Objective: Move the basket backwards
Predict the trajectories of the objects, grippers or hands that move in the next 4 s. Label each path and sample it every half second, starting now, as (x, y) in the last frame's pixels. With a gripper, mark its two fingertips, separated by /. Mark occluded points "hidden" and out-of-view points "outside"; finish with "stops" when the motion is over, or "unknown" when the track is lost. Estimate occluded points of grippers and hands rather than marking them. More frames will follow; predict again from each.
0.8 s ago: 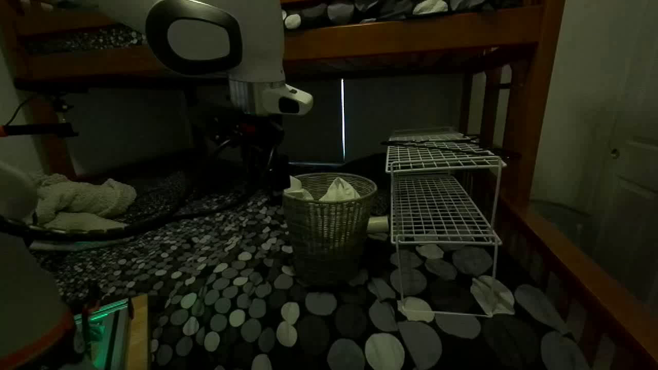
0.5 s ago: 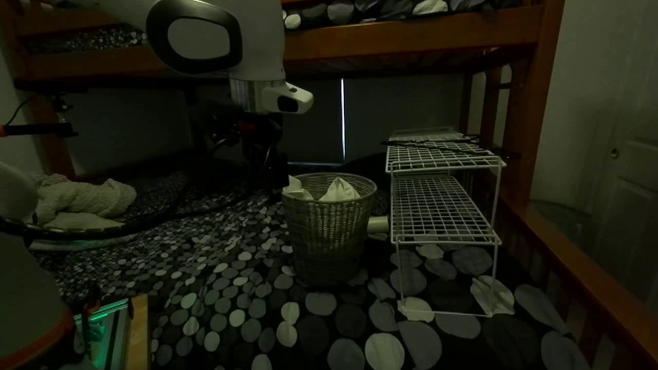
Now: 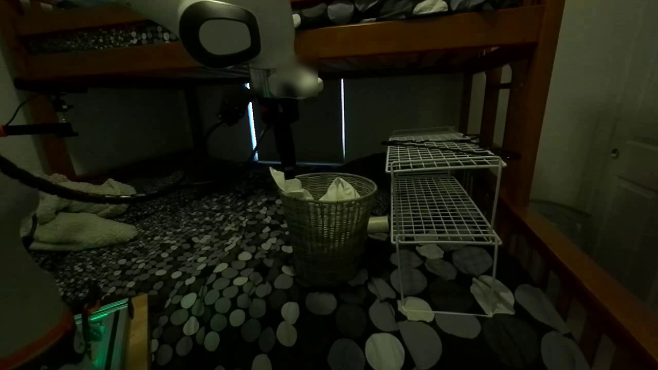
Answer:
woven wicker basket: (328, 228) (328, 228) (328, 228) (316, 220) (290, 205) (259, 190) (228, 174) (257, 170) (296, 189)
gripper: (292, 179)/(287, 160) (305, 216)/(309, 198) (314, 222)/(315, 214) (315, 211)/(315, 209) (271, 182)/(271, 180) (221, 148)/(220, 147) (226, 158)/(226, 156) (251, 162)/(251, 160) (282, 157)/(283, 152)

